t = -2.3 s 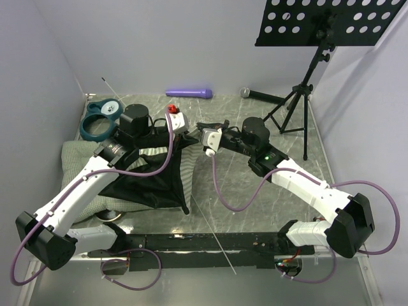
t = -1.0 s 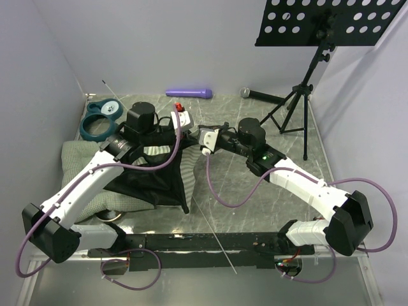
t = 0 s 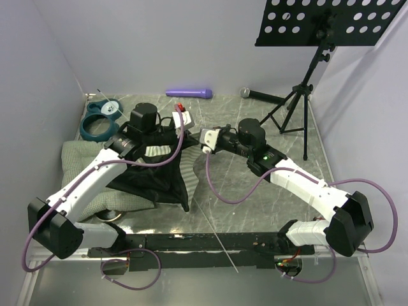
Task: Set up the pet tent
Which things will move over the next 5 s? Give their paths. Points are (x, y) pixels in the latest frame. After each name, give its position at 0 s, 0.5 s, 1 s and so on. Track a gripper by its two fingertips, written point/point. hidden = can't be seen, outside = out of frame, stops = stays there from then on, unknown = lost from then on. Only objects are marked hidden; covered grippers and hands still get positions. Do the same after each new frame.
thin white tent pole: (168, 180) (169, 180) (167, 182) (167, 182) (165, 182) (164, 185) (162, 191) (158, 191) (157, 190) stops
robot's left gripper: (199, 142)/(199, 142) (201, 141)/(201, 142) (198, 139)/(200, 148) (196, 135)/(197, 139) (196, 139)/(197, 148) (194, 146)/(194, 146) (191, 143)/(191, 143) (187, 135)/(188, 135) (186, 135)/(186, 136) stops
robot's right gripper: (201, 130)/(201, 130) (201, 130)/(201, 130) (202, 132)/(202, 132) (205, 136)/(205, 136) (205, 141)/(205, 141) (205, 157)/(207, 139) (208, 158)/(208, 149) (202, 154)/(202, 154) (201, 160)/(201, 160) (201, 165)/(201, 165) (201, 165)/(201, 165)

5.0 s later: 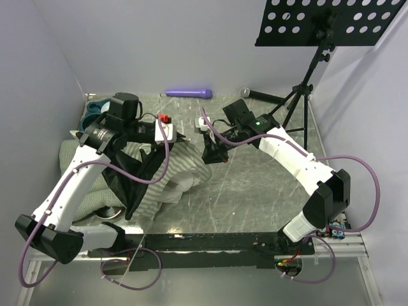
striped pet tent with black base: (147, 170) (145, 171) (144, 170) (141, 170) (137, 172) (147, 167) (168, 156) (174, 159) (177, 153) (181, 146) (186, 144)
thin white tent pole: (156, 189) (154, 189) (153, 189) (151, 188) (149, 187) (155, 188) (166, 190) (162, 193) (163, 177) (166, 166) (168, 164)
robot's left gripper: (184, 138)/(184, 138) (184, 138)/(184, 138) (184, 138)/(184, 139) (189, 147)/(189, 148) (195, 151)/(194, 155) (172, 109)/(179, 134) (141, 99)/(157, 112) (148, 121)/(162, 134) (167, 123)/(167, 123) (175, 107)/(175, 107) (182, 114)/(182, 114)
robot's right gripper: (201, 165)/(201, 165) (200, 164)/(200, 164) (199, 165)/(199, 165) (201, 170)/(201, 170) (202, 172)/(202, 172) (214, 153)/(214, 153) (230, 151)/(230, 151) (237, 163)/(237, 163) (232, 183)/(243, 165) (237, 178)/(243, 151) (187, 158)/(185, 138)

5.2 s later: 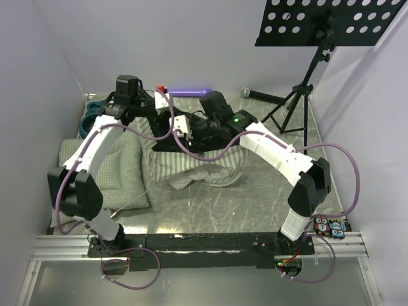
striped pet tent with black base: (189, 144) (169, 149) (187, 143) (199, 133) (208, 125) (206, 121) (198, 123) (212, 120) (213, 119) (212, 122) (214, 125)
thin white tent pole: (168, 163) (162, 175) (168, 176) (181, 166) (195, 155) (198, 155) (191, 156) (211, 135) (214, 136) (201, 142) (199, 141)
robot's left gripper: (182, 114)/(182, 114) (165, 127)/(165, 127) (186, 112)/(186, 112) (198, 109)/(198, 109) (149, 53)/(164, 74) (106, 67)/(125, 87) (115, 79)/(130, 99) (119, 75)/(130, 90) (157, 101)/(165, 114) (185, 104)/(188, 115) (185, 118)/(187, 129)
robot's right gripper: (181, 153)/(176, 131) (197, 161)/(198, 130) (199, 157)/(201, 128) (206, 136)/(213, 117) (217, 109)/(217, 109) (220, 97)/(220, 97) (216, 108)/(216, 108) (228, 100)/(228, 100) (226, 102)/(226, 102) (222, 105)/(222, 105) (222, 110)/(222, 110)

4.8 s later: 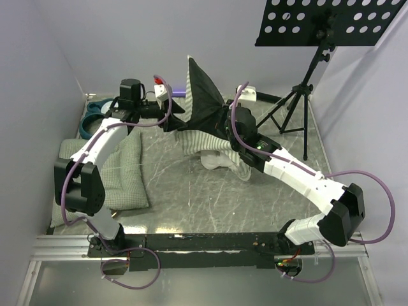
striped pet tent with black base: (214, 124) (214, 128) (217, 133) (217, 134) (220, 135) (222, 135) (224, 136) (226, 136) stops
thin white tent pole: (201, 144) (194, 135) (186, 130) (177, 128) (183, 128) (189, 129) (190, 129) stops
robot's left gripper: (185, 112)/(188, 125) (186, 122)/(186, 122) (189, 121)/(189, 121) (190, 121)/(190, 122) (173, 106)/(178, 126) (175, 123)/(178, 135) (179, 132)/(179, 132) (182, 131)/(182, 131) (183, 133)/(183, 133) (183, 132)/(183, 132) (179, 108)/(184, 128)
robot's right gripper: (221, 110)/(221, 110) (219, 110)/(228, 111) (203, 117)/(214, 92) (197, 133)/(199, 121) (202, 131)/(202, 131) (201, 127)/(201, 127) (202, 130)/(204, 127) (193, 144)/(194, 125) (190, 144)/(189, 124) (190, 142)/(187, 119) (190, 132)/(190, 132)

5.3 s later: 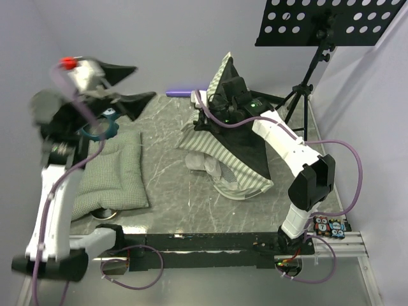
striped pet tent with black base: (228, 137) (229, 131) (229, 125) (229, 125) (228, 126) (225, 127) (221, 127) (222, 128) (224, 129) stops
robot's left gripper: (134, 67)/(153, 90) (75, 93)/(96, 97) (98, 125)/(114, 131) (122, 108)/(131, 118) (119, 95)/(124, 100) (133, 92)/(133, 92) (161, 110)/(161, 110) (170, 122)/(170, 122) (176, 128)/(176, 128) (179, 130)/(179, 130) (181, 131)/(181, 131)
robot's right gripper: (195, 128)/(195, 128) (198, 118)/(198, 118) (200, 105)/(200, 105) (199, 106)/(199, 106) (198, 107)/(198, 107) (195, 107)/(195, 107) (186, 106)/(186, 106) (184, 108)/(184, 108) (182, 110)/(182, 110) (180, 113)/(180, 113) (180, 114)/(180, 114)

